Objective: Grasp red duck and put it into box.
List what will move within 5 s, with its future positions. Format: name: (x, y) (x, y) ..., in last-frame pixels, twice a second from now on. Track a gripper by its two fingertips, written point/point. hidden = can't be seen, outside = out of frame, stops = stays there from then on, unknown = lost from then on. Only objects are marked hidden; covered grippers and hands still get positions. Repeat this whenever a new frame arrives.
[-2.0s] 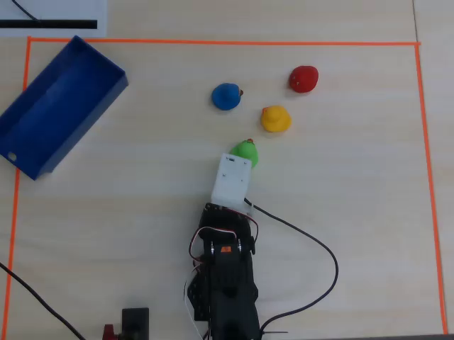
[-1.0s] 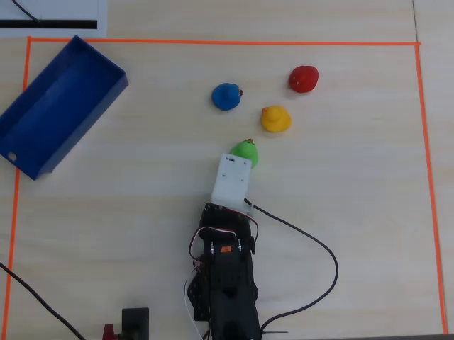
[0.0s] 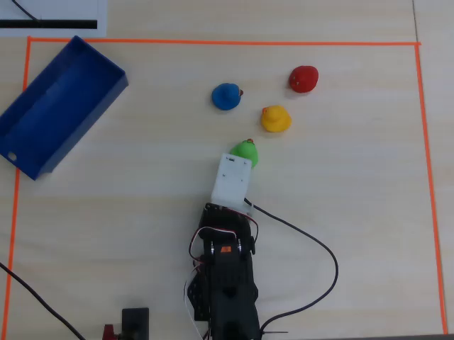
gripper: (221, 209)/(221, 209) (221, 209)/(221, 209) (221, 209)/(221, 209) (221, 209)/(221, 209) (221, 209)/(221, 209) (232, 198)/(229, 197) (293, 117)/(262, 97) (318, 79)/(289, 59) (313, 75)/(286, 57) (316, 83)/(290, 66) (315, 81)/(296, 67)

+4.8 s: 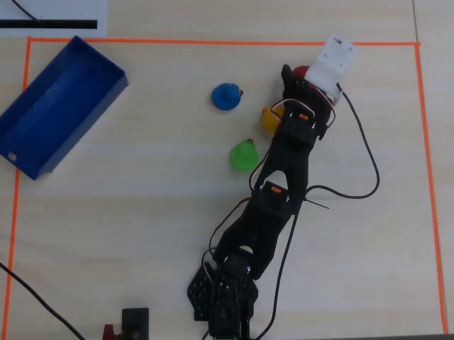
red duck: (304, 79) hidden hidden hidden hidden hidden hidden (50, 134) stops
gripper: (316, 82)/(291, 65) (314, 79)/(310, 76) (259, 66)/(256, 62) (114, 105)/(108, 102) (54, 113)/(47, 111) (52, 117)/(25, 112) (87, 92)/(86, 92) (191, 156)/(191, 156) (207, 183)/(207, 183) (206, 205)/(206, 205) (212, 210)/(207, 209)

